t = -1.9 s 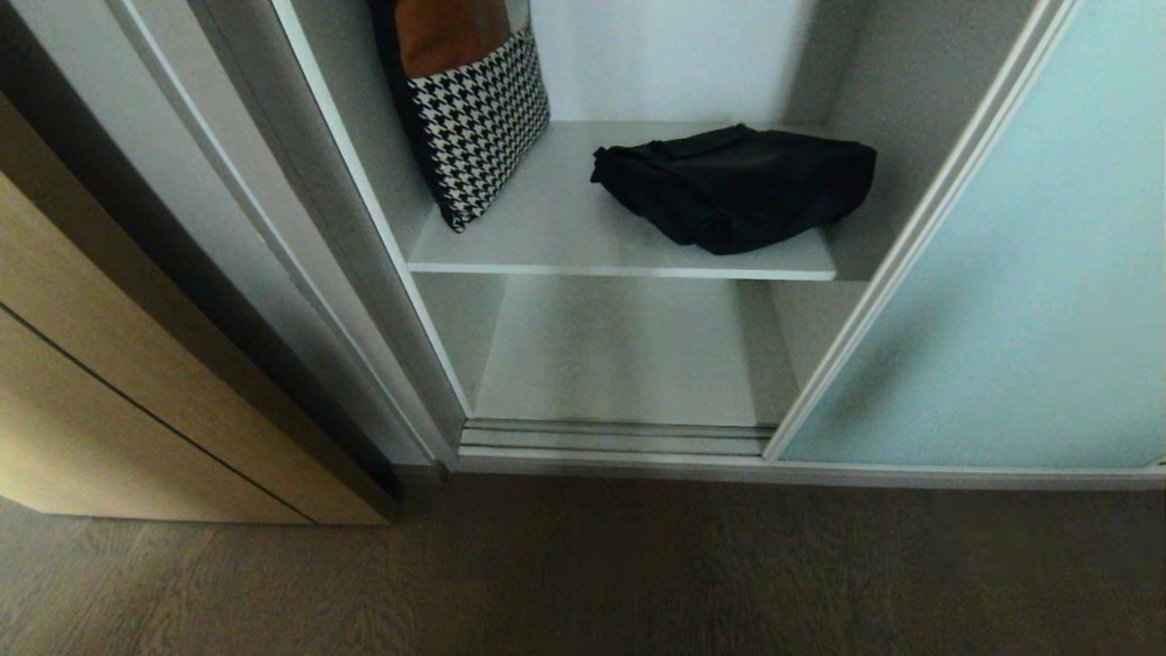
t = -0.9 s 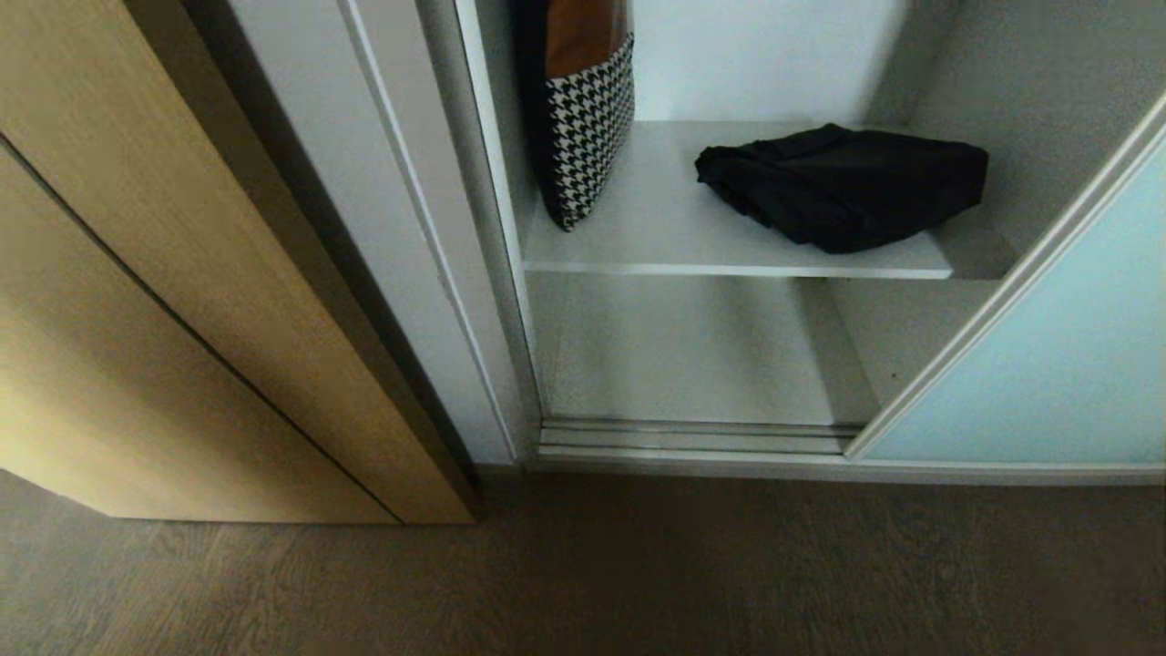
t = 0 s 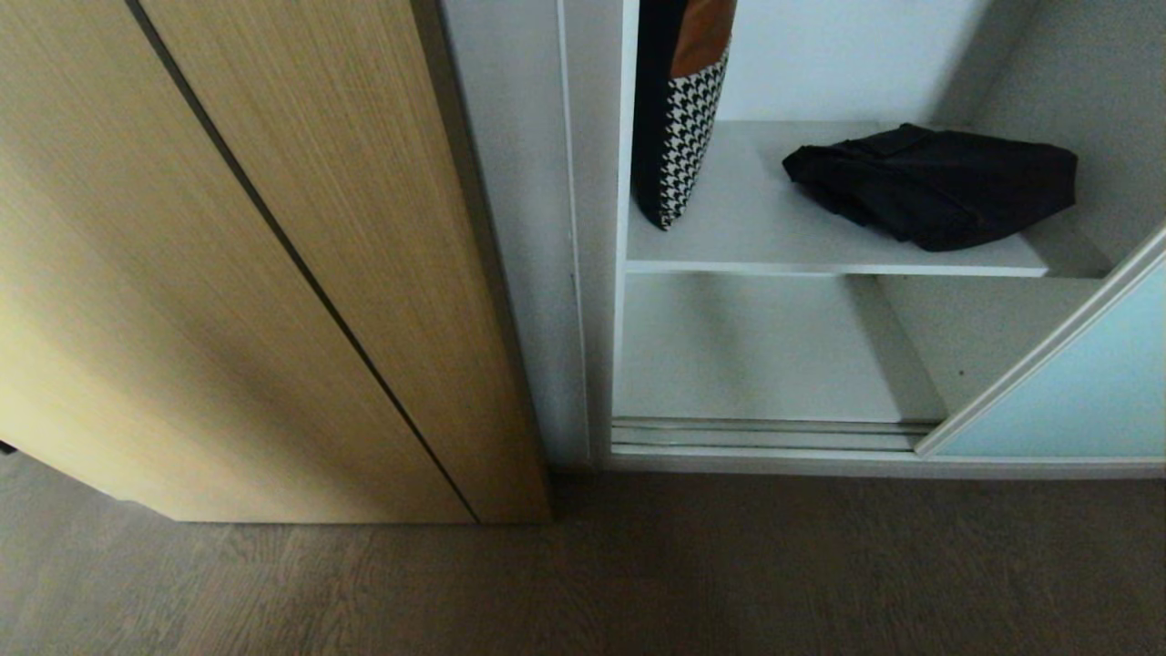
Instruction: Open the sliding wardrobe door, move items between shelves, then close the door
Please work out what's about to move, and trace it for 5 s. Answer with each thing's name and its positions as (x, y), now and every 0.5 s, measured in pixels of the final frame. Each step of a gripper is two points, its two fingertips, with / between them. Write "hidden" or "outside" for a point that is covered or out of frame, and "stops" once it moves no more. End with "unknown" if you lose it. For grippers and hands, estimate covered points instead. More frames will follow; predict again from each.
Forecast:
black fabric bag: (935, 186) (935, 186) (935, 186) (954, 204) (980, 230) (984, 225) (1020, 190) (1068, 147) (1102, 92) (1130, 44) (1146, 17)

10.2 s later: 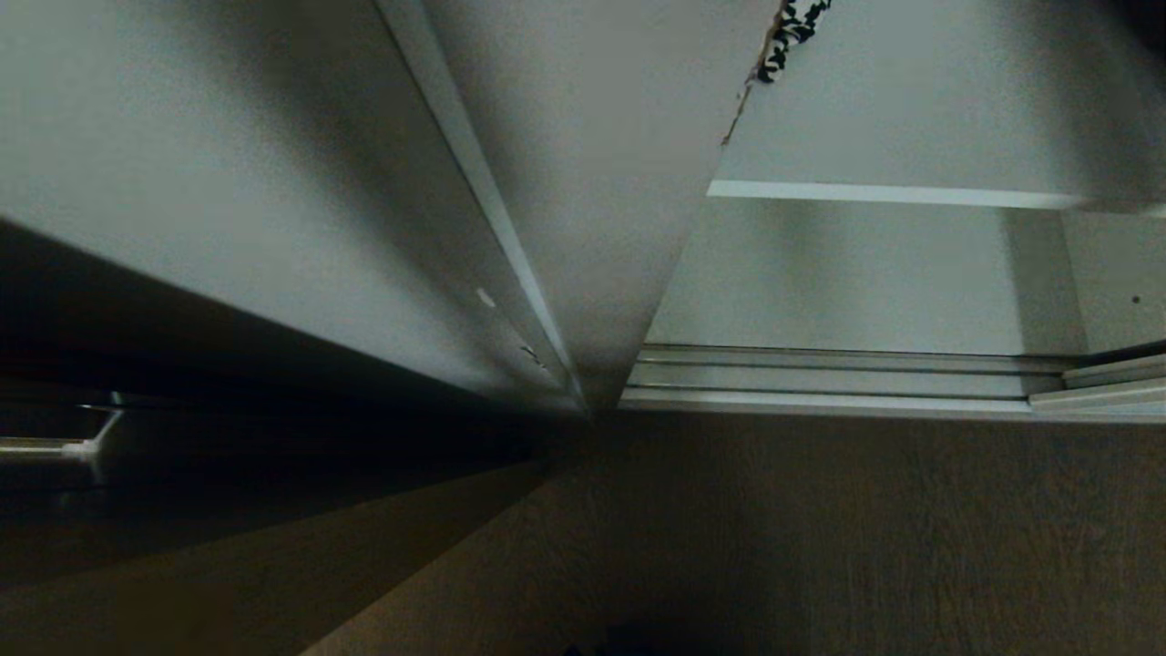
black fabric bag: (1148, 15) (1148, 15) (1148, 15) (1148, 15) (1148, 15) (1150, 12) (1156, 6) hidden hidden hidden (1154, 437)

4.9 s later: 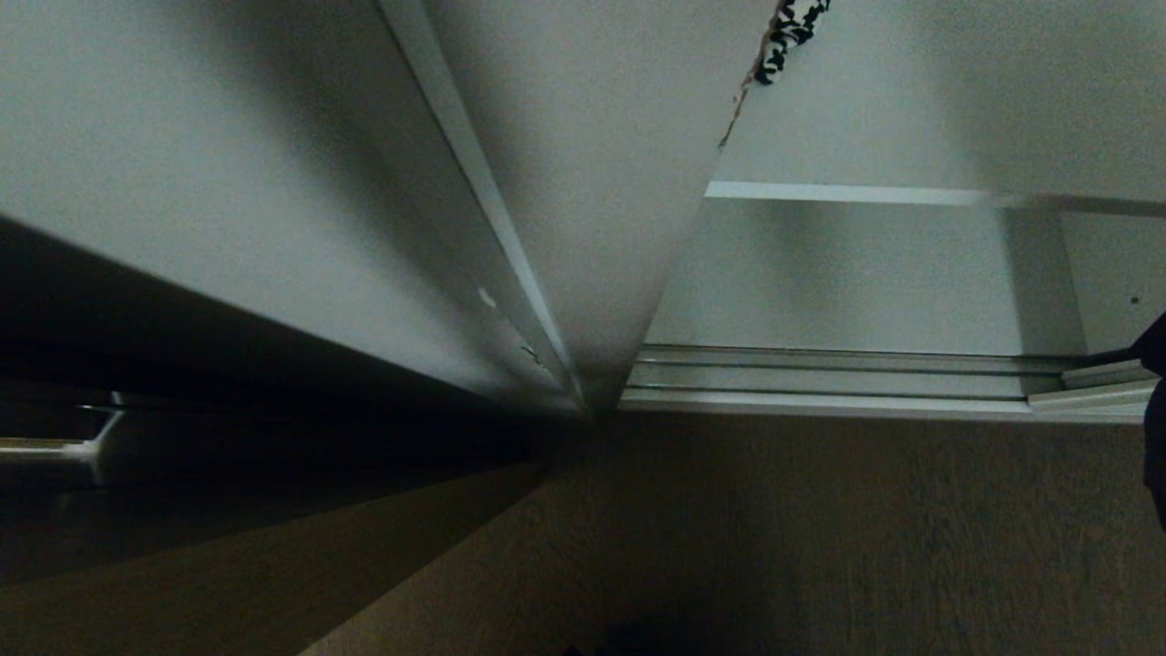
black fabric bag: (1162, 415) (1131, 495) (1098, 546) (1071, 547) (1049, 501) (1033, 421) (1018, 374) (1006, 352) (1000, 336) (994, 321) (985, 302)
robot's right gripper: outside outside outside outside outside outside (1160, 390)/outside (1133, 415)/(1155, 398) (1131, 406)/(1154, 390) (1118, 357)/(1142, 342) (1094, 316)/(1116, 301)

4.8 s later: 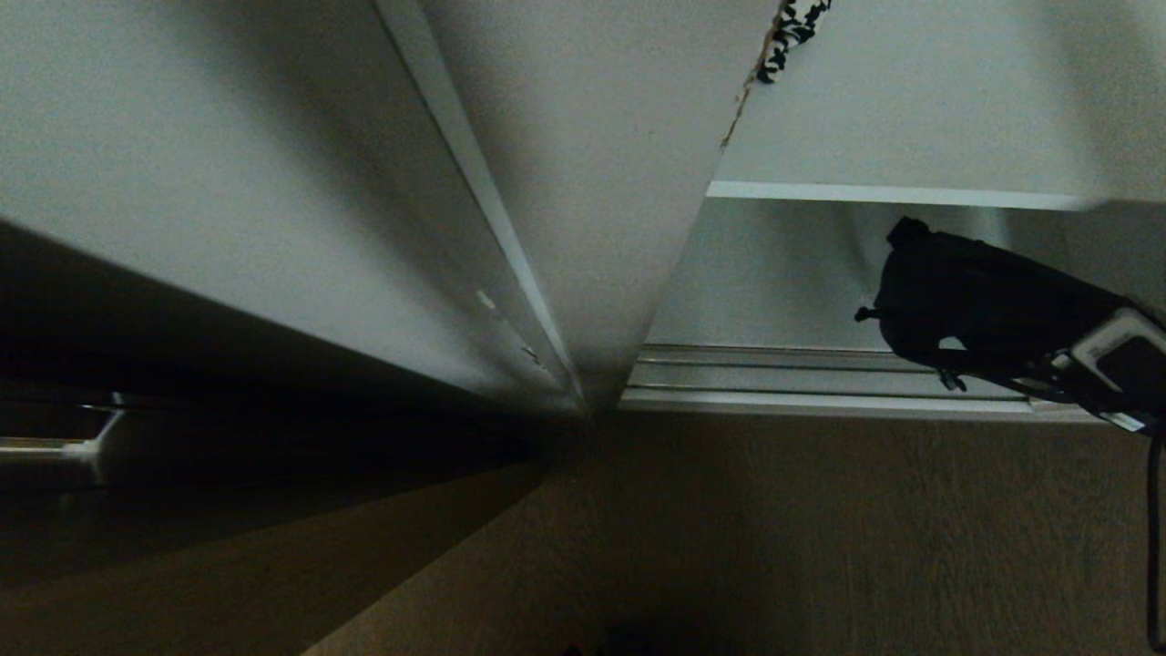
black fabric bag: (991, 312) (976, 287) (961, 262) (946, 237) (938, 226) (930, 238) (941, 258) (946, 266) (949, 262) stops
robot's right gripper: (1106, 324)/(1130, 309) (1077, 295)/(1098, 281) (1050, 266)/(1069, 253) (1036, 213)/(1055, 199) (1018, 205)/(1036, 192) (1003, 244)/(1018, 233) (1001, 284)/(1015, 274) (988, 295)/(1001, 285) (994, 286)/(1007, 277) (993, 280)/(1006, 271) (989, 277)/(1003, 268)

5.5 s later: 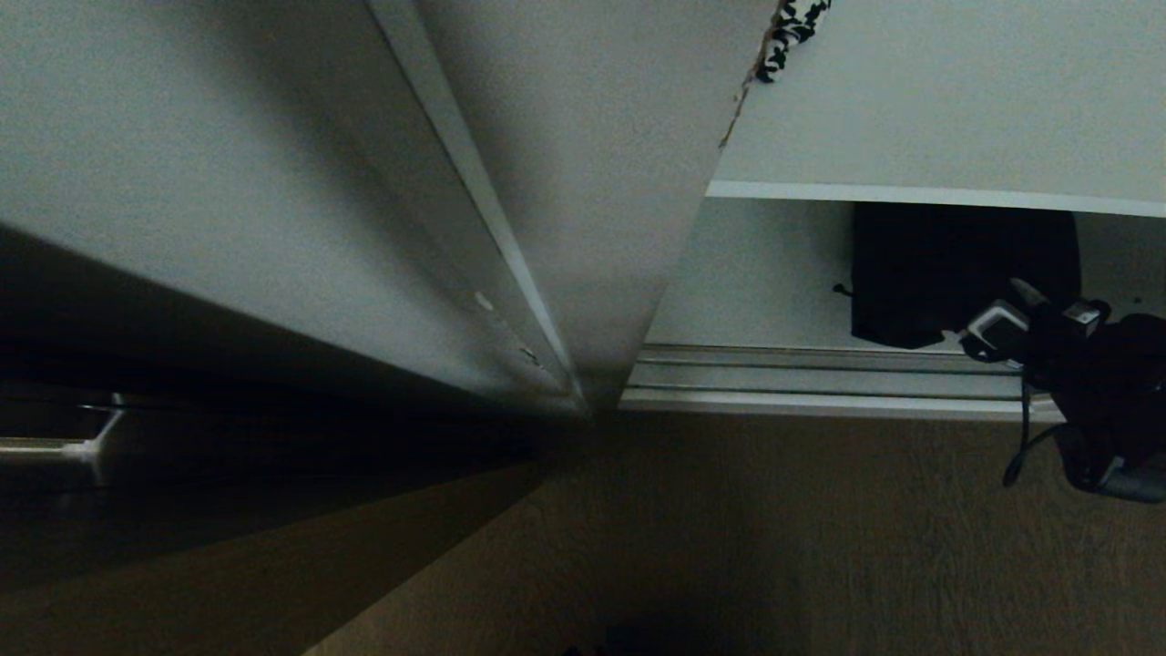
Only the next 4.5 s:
black fabric bag: (964, 266) (965, 274) (963, 265) (958, 272) (956, 281) stops
robot's right gripper: (998, 299)/(1011, 290) (997, 312)/(1010, 302) (994, 291)/(1009, 281) (973, 309)/(1020, 279) (958, 347)/(1015, 306) (957, 375)/(1014, 328) (976, 403)/(1038, 349) (1013, 463)/(1076, 405) (1080, 485)/(1122, 447) (1149, 468)/(1150, 467)

